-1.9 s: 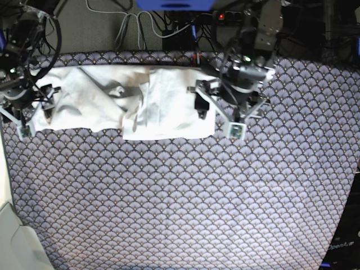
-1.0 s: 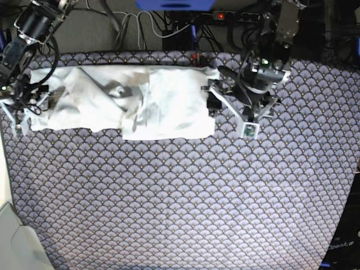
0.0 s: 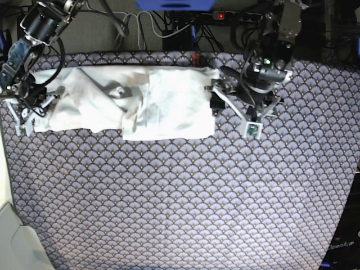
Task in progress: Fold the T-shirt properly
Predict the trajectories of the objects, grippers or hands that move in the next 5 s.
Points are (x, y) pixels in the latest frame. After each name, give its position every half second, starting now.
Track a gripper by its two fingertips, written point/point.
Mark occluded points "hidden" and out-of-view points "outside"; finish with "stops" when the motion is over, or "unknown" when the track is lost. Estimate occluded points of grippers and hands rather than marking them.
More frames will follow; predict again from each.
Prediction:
white T-shirt: (128, 101) (134, 102) (140, 102) (146, 102) (154, 105) (163, 107) (165, 109) (162, 110) (160, 111) (169, 113) (170, 110)
robot's left gripper: (242, 118)/(213, 114) (241, 118)/(212, 113) (244, 113)/(216, 108) (269, 117)/(242, 115) (269, 113)/(242, 112) (269, 112)/(241, 110) (280, 99)/(261, 101) (265, 96)/(247, 98) (265, 101)/(248, 103) stops
robot's right gripper: (49, 104)/(45, 104) (35, 109)/(31, 110) (53, 108)/(49, 109) (93, 113)/(89, 114) (121, 129)/(117, 131) (174, 128)/(171, 130) (188, 125)/(184, 128) (152, 145)/(148, 148) (147, 147)/(143, 150) (187, 145)/(184, 148) (191, 131)/(188, 133)

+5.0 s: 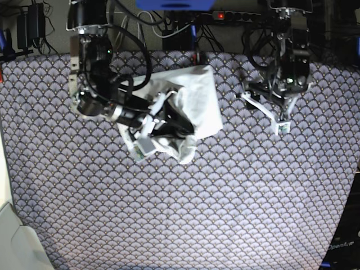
robot's left gripper: (265, 101)/(248, 103) (267, 104)/(250, 106) (267, 99)/(249, 100) (268, 88)/(251, 89) (268, 81)/(251, 83) (267, 84)/(250, 86) (267, 84)/(250, 86) (260, 85)/(242, 86) (260, 85)/(242, 87) (254, 88)/(237, 90) (244, 100)/(216, 106)
robot's right gripper: (191, 131)/(188, 133) (211, 109)/(206, 114) (218, 102)/(207, 115) (237, 86)/(228, 105) (173, 150)/(170, 153) (172, 117)/(170, 120) (200, 96)/(197, 99) (203, 106)/(201, 110) (186, 134)/(184, 136) (188, 130)/(185, 133) (172, 129)/(165, 140)

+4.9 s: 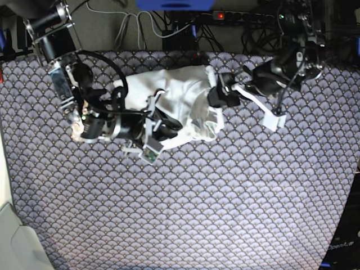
white T-shirt: (170, 107) (170, 107) (170, 107) (170, 107) (169, 108) (166, 111) (168, 118) (161, 126) (151, 136) (138, 139) (130, 137)
robot's left gripper: (239, 98)/(211, 102) (242, 109)/(218, 119) (231, 105)/(206, 114) (221, 109)/(192, 115) (211, 104)/(183, 110) (199, 106)/(184, 109) (194, 118)/(189, 119) (183, 135)/(177, 133) (169, 157)/(165, 152) (143, 163)/(144, 158) (130, 155)/(132, 151)
robot's right gripper: (179, 127)/(176, 132) (160, 136)/(148, 150) (157, 135)/(145, 150) (154, 135)/(142, 149) (150, 135)/(138, 150) (150, 135)/(138, 150) (144, 133)/(132, 148) (118, 140)/(104, 152) (91, 148)/(76, 156) (68, 148)/(53, 154) (67, 145)/(52, 150)

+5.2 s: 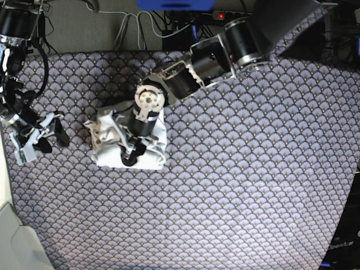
robot's left gripper: (130, 155)/(132, 151) (131, 162)/(135, 146) (117, 177)/(118, 157) (126, 198)/(123, 178) (183, 215)/(169, 197) (276, 165)/(259, 155) (274, 151)/(268, 148) (275, 151)/(269, 148) (277, 156)/(270, 153) (281, 168)/(273, 166) (273, 126)/(265, 124)
robot's right gripper: (68, 144)/(53, 150) (68, 144)/(53, 150) (68, 145)/(53, 150) (68, 146)/(53, 152) (70, 154)/(54, 160) (110, 171)/(107, 173) (119, 185)/(117, 187) (107, 182)/(104, 183) (110, 176)/(108, 177) (78, 171)/(76, 172) (54, 122)/(51, 123)

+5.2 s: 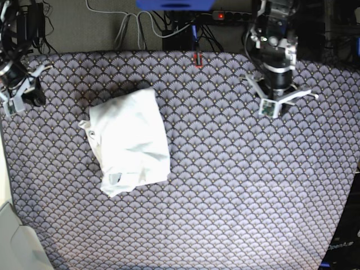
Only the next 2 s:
robot's left gripper: (278, 116)/(270, 114) (287, 74)/(279, 72) (259, 25)/(258, 25) outside (261, 0)/(260, 0)
robot's right gripper: (45, 102)/(42, 104) (28, 58)/(25, 58) (21, 21)/(19, 21) outside (90, 0)/(88, 0)

